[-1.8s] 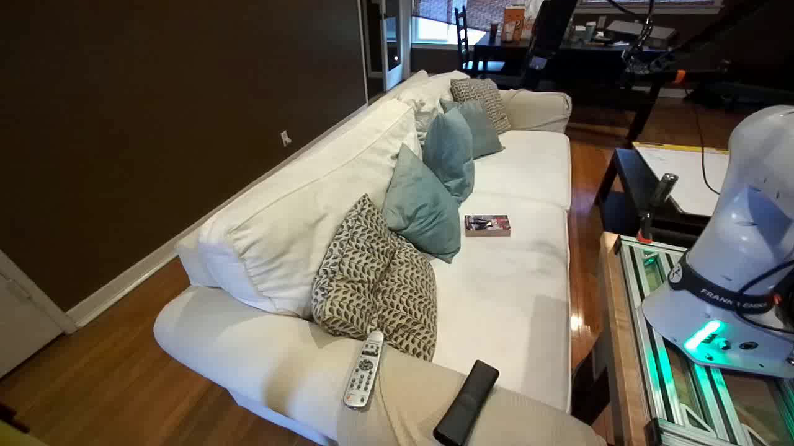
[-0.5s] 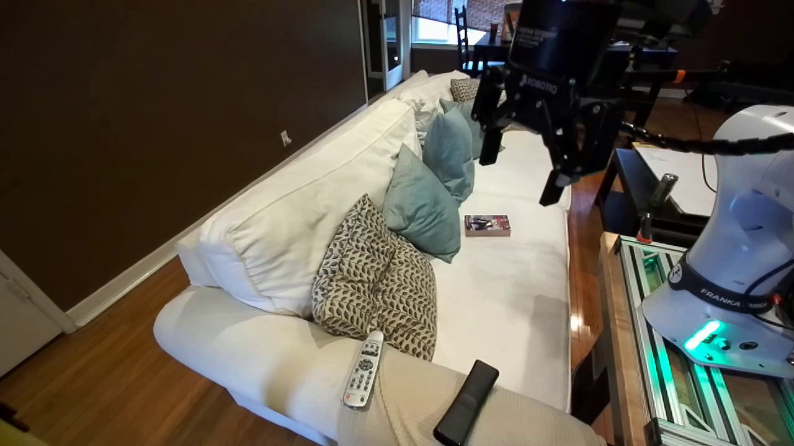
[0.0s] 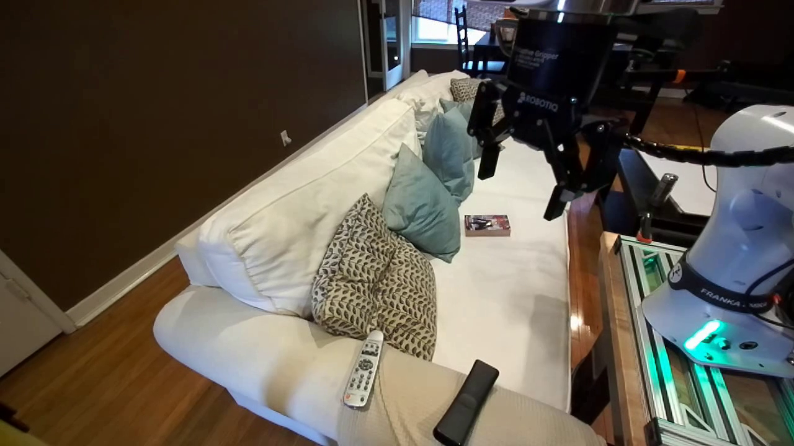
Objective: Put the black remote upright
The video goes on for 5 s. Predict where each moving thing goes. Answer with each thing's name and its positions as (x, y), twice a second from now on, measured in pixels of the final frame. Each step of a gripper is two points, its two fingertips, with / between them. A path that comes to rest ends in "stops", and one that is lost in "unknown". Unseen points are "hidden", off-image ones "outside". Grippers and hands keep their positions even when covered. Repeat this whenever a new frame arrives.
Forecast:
gripper: (486, 177)/(547, 213) (484, 209)/(552, 243) (482, 274)/(556, 301) (485, 302)/(561, 329) (472, 316)/(543, 346) (439, 345)/(502, 384) (437, 354)/(498, 392) (430, 385)/(489, 416) (433, 406)/(487, 436) (436, 413)/(488, 442) (442, 418)/outside

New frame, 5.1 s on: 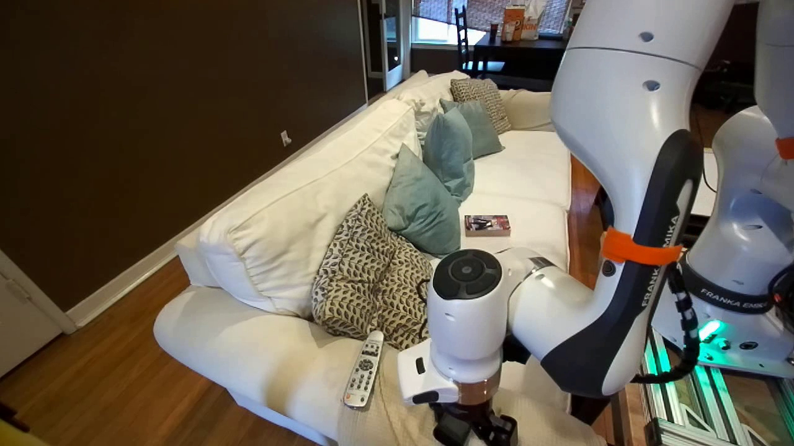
black remote: (466, 403) (466, 403) (466, 403) (466, 403) (466, 404) (466, 404) (466, 402) (459, 396) (442, 394) (430, 397) (423, 399)
gripper: (441, 418)/outside (430, 413)/outside (424, 422)/outside (424, 426)/outside (426, 425)/outside (427, 421)/outside (431, 426)/outside (425, 418)/(450, 438) (412, 405)/(440, 424) (406, 402)/(436, 421) (400, 403)/(432, 425)

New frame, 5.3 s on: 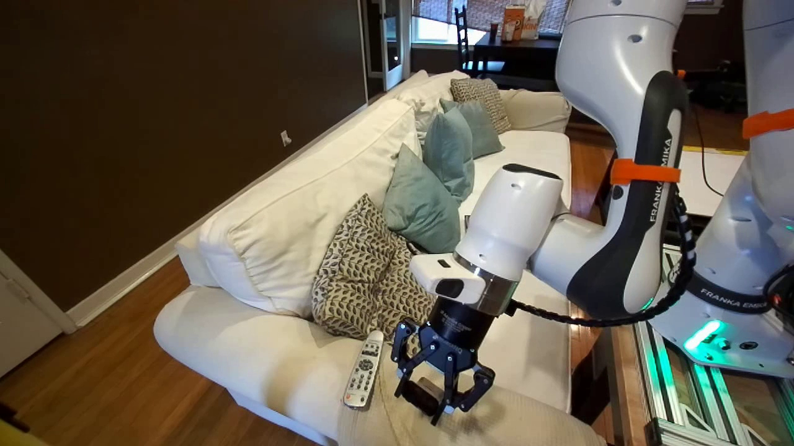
black remote: (422, 396) (423, 392) (425, 395) (428, 399) (430, 399) (431, 396) (431, 392) (436, 389) (447, 389) (458, 390) (461, 392)
gripper: (401, 396)/(433, 420) (402, 389)/(435, 410) (411, 391)/(446, 410) (416, 393)/(450, 411) (421, 386)/(454, 404) (420, 380)/(452, 397) (420, 371)/(451, 387) (423, 359)/(454, 371) (435, 354)/(465, 363) (447, 348)/(475, 356) (458, 346)/(486, 352)

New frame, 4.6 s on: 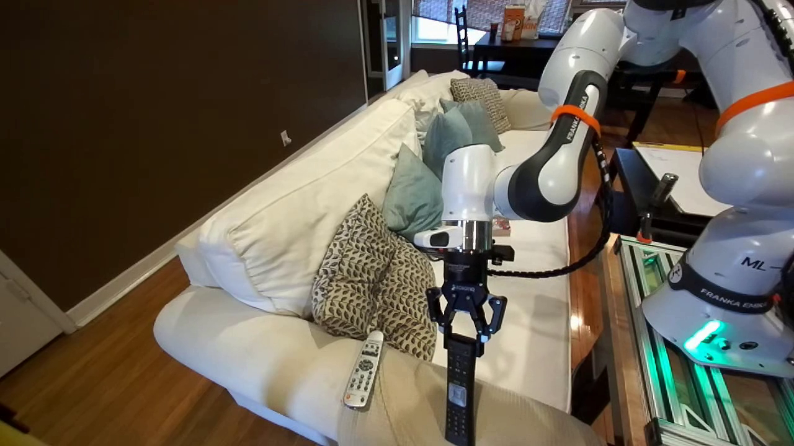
gripper: (450, 348)/(478, 355) (460, 346)/(488, 352) (463, 344)/(490, 350) (461, 350)/(488, 358) (465, 351)/(490, 358) (456, 350)/(480, 357) (451, 350)/(476, 357) (446, 347)/(479, 357) (437, 345)/(477, 357) (431, 346)/(476, 359) (442, 335)/(489, 350)

